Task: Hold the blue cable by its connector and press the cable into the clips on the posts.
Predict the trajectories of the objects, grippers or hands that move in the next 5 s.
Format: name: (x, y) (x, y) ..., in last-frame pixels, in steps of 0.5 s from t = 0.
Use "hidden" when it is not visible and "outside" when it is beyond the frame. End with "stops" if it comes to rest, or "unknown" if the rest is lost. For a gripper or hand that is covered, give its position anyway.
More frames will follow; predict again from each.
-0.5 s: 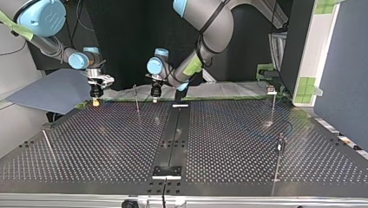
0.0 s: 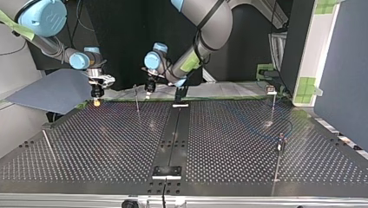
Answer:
blue cable: (223, 104) (221, 102) (218, 101) (217, 100) stops
robot's left gripper: (149, 96) (142, 87) (137, 84) (137, 83) (136, 80) (134, 83) (146, 86) (151, 82) (157, 78) (163, 73) (170, 67)

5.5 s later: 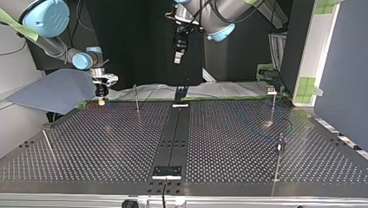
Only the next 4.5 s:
blue cable: (216, 98) (216, 98) (215, 99) (213, 100) (210, 102) (207, 105) stops
robot's left gripper: (178, 59) (186, 53) (196, 49) (204, 41) (203, 33) stops
robot's right gripper: (105, 101) (105, 101) (103, 104) (102, 107) (104, 110) (100, 115) stops

